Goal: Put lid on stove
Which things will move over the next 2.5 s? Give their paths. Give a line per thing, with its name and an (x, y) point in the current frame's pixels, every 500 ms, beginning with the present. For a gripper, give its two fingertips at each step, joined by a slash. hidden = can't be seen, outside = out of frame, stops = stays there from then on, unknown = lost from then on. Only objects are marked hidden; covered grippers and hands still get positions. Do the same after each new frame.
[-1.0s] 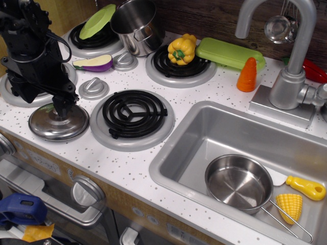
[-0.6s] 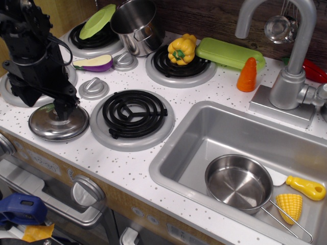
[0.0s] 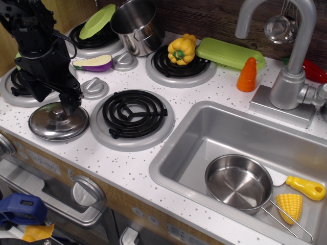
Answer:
round steel lid: (59, 121) (59, 121) (59, 121) (58, 121) (56, 116) (52, 112)
black gripper: (40, 101)/(70, 115) (37, 103)/(66, 114) (38, 108)/(66, 120) (43, 112)/(64, 122) (50, 113)/(57, 116) (46, 109)/(54, 111)

